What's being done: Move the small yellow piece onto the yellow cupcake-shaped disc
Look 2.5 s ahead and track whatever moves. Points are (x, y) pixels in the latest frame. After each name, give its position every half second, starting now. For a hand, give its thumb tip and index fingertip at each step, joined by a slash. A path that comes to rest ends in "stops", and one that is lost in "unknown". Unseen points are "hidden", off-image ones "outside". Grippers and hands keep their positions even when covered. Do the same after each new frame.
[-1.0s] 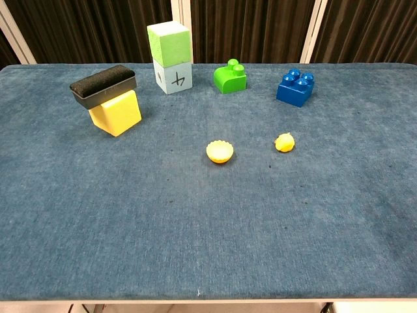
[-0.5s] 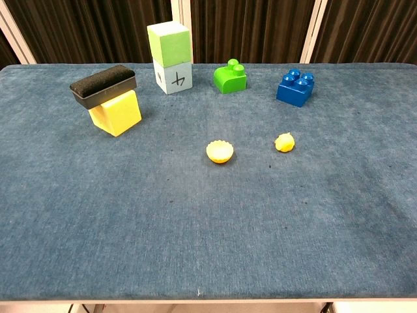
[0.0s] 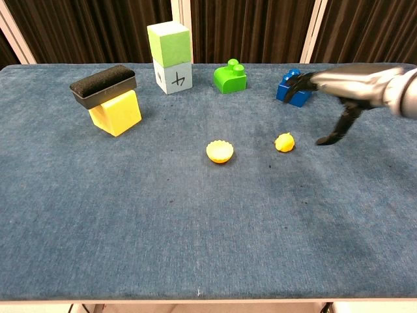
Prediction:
small yellow toy piece: (285, 142) (284, 141) (270, 136) (225, 132) (221, 147) (220, 148)
robot hand: (317, 143)/(285, 101) (290, 153)/(273, 130) (273, 145)/(264, 130) (227, 142)/(218, 127) (225, 150)/(210, 136) (279, 98)/(251, 52)

